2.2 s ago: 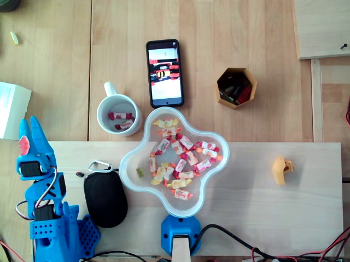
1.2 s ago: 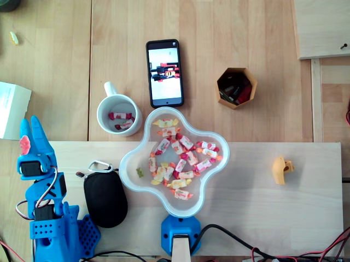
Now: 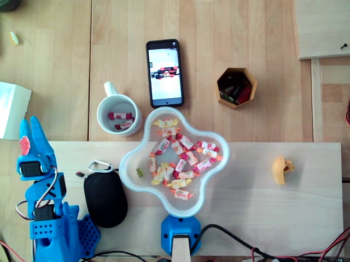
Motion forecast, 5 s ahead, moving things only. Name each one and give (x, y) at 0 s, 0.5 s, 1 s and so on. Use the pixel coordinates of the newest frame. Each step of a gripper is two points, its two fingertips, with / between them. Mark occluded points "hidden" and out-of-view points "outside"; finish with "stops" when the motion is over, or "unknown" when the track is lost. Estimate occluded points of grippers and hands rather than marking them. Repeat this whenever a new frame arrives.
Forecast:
red and white gummy: (25, 145) (45, 142) (62, 139) (160, 183) stops
gripper: (35, 115)/(28, 117) (31, 112)/(24, 113) (82, 119)/(85, 119) (56, 120)/(49, 120) (61, 121)/(50, 120) (82, 126)/(81, 127) (109, 124)/(117, 121) (132, 172)/(144, 174) (135, 181)/(148, 185) (152, 177)/(163, 183) (159, 171)/(170, 180)

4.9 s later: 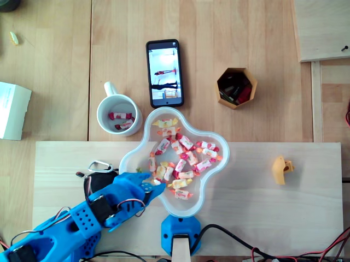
gripper: (153, 175)/(164, 183) (156, 145)/(168, 154) (160, 142)/(171, 151) (162, 145)/(172, 154) (166, 143)/(176, 151) (160, 144)/(170, 153) (159, 145)/(169, 153) (160, 145)/(169, 154) (160, 145)/(170, 154) (161, 144)/(161, 145) (160, 146)/(160, 146)

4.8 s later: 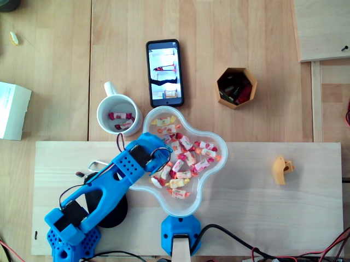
white candy with red wrapper ends: (165, 141) (164, 147) (163, 151) (163, 151) hidden hidden hidden hidden hidden hidden hidden
gripper: (160, 145)/(160, 146) (162, 155)/(162, 155) (158, 159)/(159, 159) (165, 152)/(178, 161) (154, 141)/(164, 148) (159, 147)/(171, 156) (159, 150)/(171, 159) (158, 152)/(170, 161) (158, 152)/(170, 161) (160, 138)/(172, 147) (160, 142)/(172, 150)

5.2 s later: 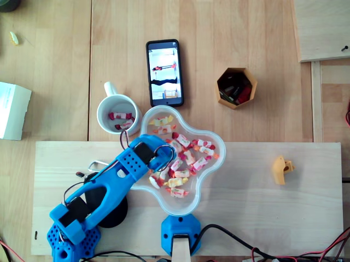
white candy with red wrapper ends: hidden hidden hidden (166, 147) (164, 144) (160, 138) (139, 121) (116, 106) (114, 106) (113, 108) (114, 112)
gripper: (160, 145)/(172, 154) (160, 146)/(171, 153) (159, 147)/(164, 151) (159, 146)/(165, 150) (163, 140)/(169, 144) (161, 135)/(167, 139) (144, 119)/(150, 121) (103, 100)/(109, 99) (101, 104)/(106, 101) (109, 105)/(113, 103) (109, 109)/(113, 106)

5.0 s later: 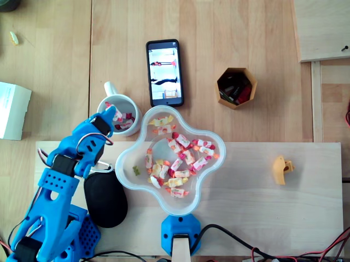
gripper: (109, 109)/(113, 106) (109, 113)/(113, 110) (109, 113)/(114, 110) (109, 113)/(115, 109) (109, 113)/(115, 109) (109, 113)/(115, 109) (104, 113)/(110, 109) (18, 130)/(14, 129) (25, 121)/(20, 121) (25, 120)/(20, 121) (29, 120)/(24, 120)

